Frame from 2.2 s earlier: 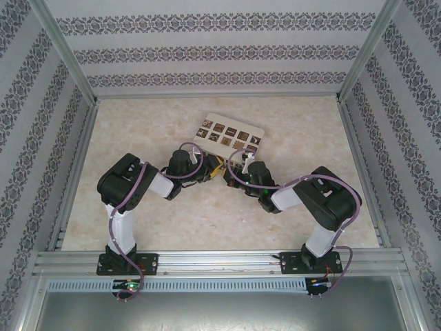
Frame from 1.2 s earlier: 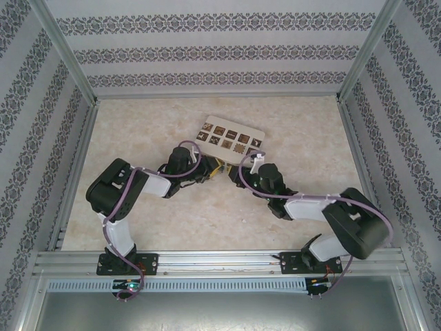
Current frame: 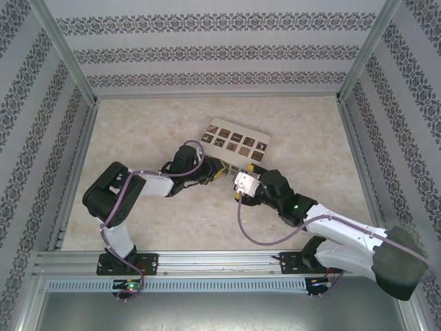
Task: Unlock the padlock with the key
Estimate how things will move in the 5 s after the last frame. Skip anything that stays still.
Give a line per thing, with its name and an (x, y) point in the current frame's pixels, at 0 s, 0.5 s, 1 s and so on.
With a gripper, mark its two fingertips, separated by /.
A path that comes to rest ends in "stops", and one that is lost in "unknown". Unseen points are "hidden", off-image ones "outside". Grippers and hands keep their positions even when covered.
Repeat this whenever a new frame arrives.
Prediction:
beige box with picture squares: (234, 148) (236, 148) (237, 148) (237, 148) (237, 148) (238, 146) (238, 145) (238, 145) (240, 146) (242, 147) (244, 148)
small blue padlock: (227, 170) (227, 169) hidden hidden hidden hidden hidden (231, 168) (235, 169) (242, 171) (247, 172)
small silver key: (225, 174) hidden hidden hidden hidden hidden hidden hidden hidden (243, 177) (248, 177)
robot's left gripper: (223, 169)/(225, 167) (225, 169)/(227, 166) (226, 168)/(228, 166) (226, 168)/(228, 166) (227, 168)/(228, 166) (227, 166)/(228, 164) (227, 164)/(228, 162) (227, 166)/(228, 164) (226, 167)/(230, 162) (213, 159)/(219, 154) (196, 151)/(206, 148)
robot's right gripper: (237, 190)/(247, 170) (235, 189)/(239, 175) (229, 182)/(233, 172) (228, 178)/(230, 172) (228, 175)/(230, 171) (229, 170)/(229, 170) (229, 169)/(230, 168) (230, 171)/(230, 171) (237, 175)/(238, 175) (244, 177)/(245, 177) (249, 177)/(249, 177)

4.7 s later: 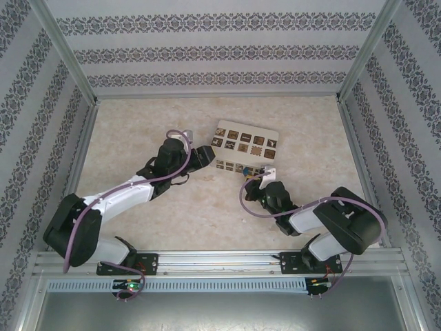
beige box with picture squares: (243, 148) (244, 148) (245, 146) (245, 146) (245, 146) (245, 146) (245, 146) (243, 146) (233, 146) (227, 147) (227, 147)
small blue padlock: (246, 172) (247, 172) (246, 173) (244, 173) (240, 173) (240, 173) (240, 173) (240, 173) (238, 172) stops
small silver key: (247, 177) (248, 177) (247, 179) (243, 179) (237, 179) stops
robot's left gripper: (206, 155)/(214, 152) (191, 149)/(203, 147) (191, 154)/(204, 151) (187, 155)/(200, 151) (190, 147)/(206, 142) (201, 143)/(215, 139) (210, 145)/(221, 142) (207, 151)/(218, 147) (201, 163)/(211, 159) (196, 165)/(206, 159) (195, 147)/(204, 143)
robot's right gripper: (247, 177)/(248, 177) (249, 178)/(249, 178) (246, 181)/(246, 181) (247, 180)/(252, 183) (252, 170)/(267, 177) (252, 172)/(266, 180) (249, 168)/(262, 176) (248, 163)/(262, 171) (241, 155)/(256, 160) (240, 154)/(254, 157) (242, 162)/(252, 164)

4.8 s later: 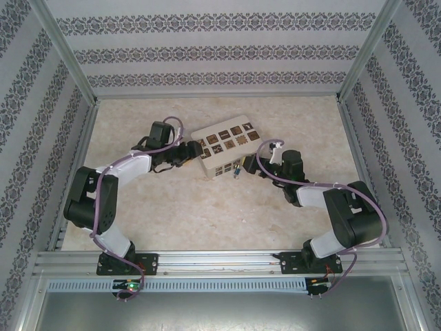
robot's left gripper: (193, 158)/(203, 152) (200, 141)/(207, 137) (213, 145)/(219, 143) (213, 148)/(218, 145) (213, 148)/(218, 145) (212, 147)/(218, 145) (212, 147)/(218, 145) (213, 149)/(219, 146) (215, 151)/(221, 149) stops
robot's right gripper: (244, 159)/(256, 161) (239, 163)/(247, 165) (234, 164)/(241, 166) (232, 163)/(238, 165) (232, 164)/(236, 165) (234, 165)/(236, 165) (235, 166)/(235, 166) (239, 166)/(239, 166) (241, 165)/(241, 165) (240, 163)/(241, 163) (241, 161)/(241, 161)

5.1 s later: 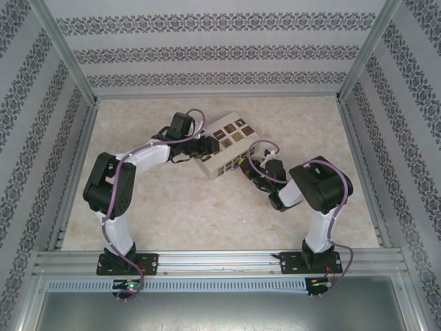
small blue padlock: (237, 165) (240, 162) (246, 156) (253, 157) (259, 164) (258, 175) (256, 186) (255, 197) (253, 199) stops
small silver key: (234, 170) (237, 166) (244, 160) (251, 162) (257, 170) (256, 181) (256, 192) (255, 203) (253, 205) (251, 207) (250, 208)
robot's left gripper: (215, 152)/(220, 150) (215, 152)/(220, 150) (214, 152)/(221, 150) (199, 143)/(209, 141) (169, 139)/(188, 140) (148, 135)/(174, 137) (129, 135)/(158, 135) (128, 134)/(157, 135) (127, 135)/(156, 135) (124, 137)/(153, 136) (124, 138)/(153, 137)
robot's right gripper: (241, 161)/(241, 161) (244, 157)/(244, 158) (249, 153)/(249, 154) (255, 151)/(256, 151) (262, 158)/(262, 159) (260, 170)/(261, 170) (257, 182)/(257, 182) (253, 191)/(254, 191) (250, 194)/(251, 194) stops

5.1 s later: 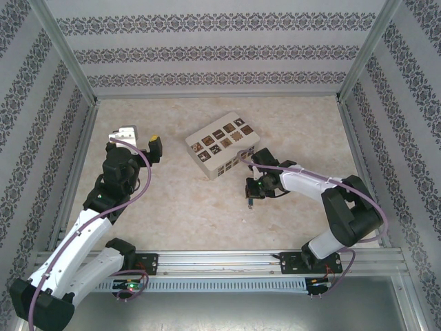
robot's left gripper: (124, 138)/(153, 137) (125, 138)/(154, 137) (124, 138)/(153, 137) (123, 148)/(150, 145) (113, 162)/(138, 155) (110, 168)/(133, 159) (111, 170)/(133, 161) (111, 170)/(134, 160) (116, 164)/(138, 156) (119, 158)/(142, 153) (124, 162)/(147, 159)
robot's right gripper: (249, 195)/(249, 195) (247, 196)/(250, 197) (252, 188)/(259, 188) (271, 166)/(285, 168) (291, 154)/(316, 159) (292, 155)/(315, 160) (289, 150)/(312, 152) (286, 149)/(309, 150) stops

